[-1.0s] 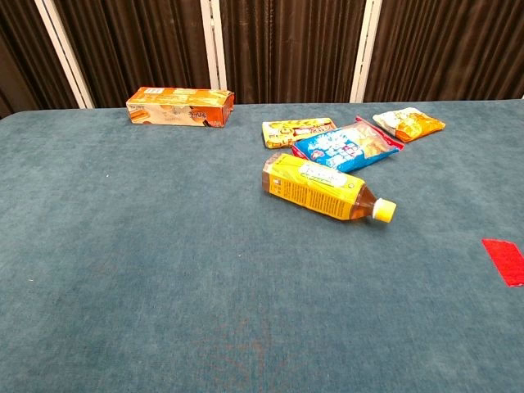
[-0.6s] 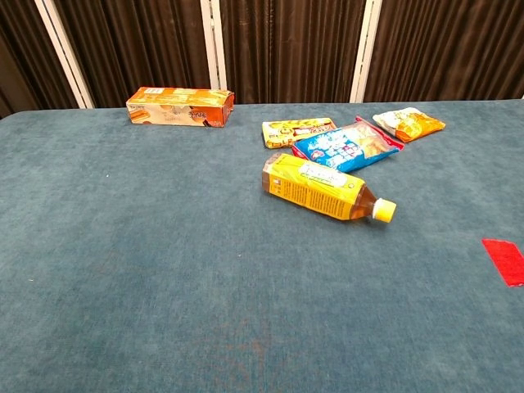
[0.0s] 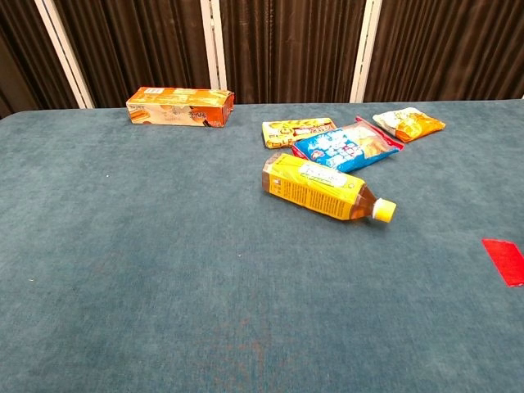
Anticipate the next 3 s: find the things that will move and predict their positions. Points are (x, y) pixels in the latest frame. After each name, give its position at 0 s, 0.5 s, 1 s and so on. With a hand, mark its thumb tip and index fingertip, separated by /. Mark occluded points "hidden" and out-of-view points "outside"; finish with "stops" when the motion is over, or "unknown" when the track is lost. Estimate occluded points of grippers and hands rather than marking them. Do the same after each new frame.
red tape strip: (507, 262) (507, 262) (507, 262) (507, 262) (506, 261) (506, 246) (471, 185)
black and white robot hand: outside (522, 284)/(522, 267) (522, 285)/(521, 271) (522, 284)/(516, 271) (522, 281)/(517, 277) (520, 237)/(515, 234) (482, 164)/(478, 162)

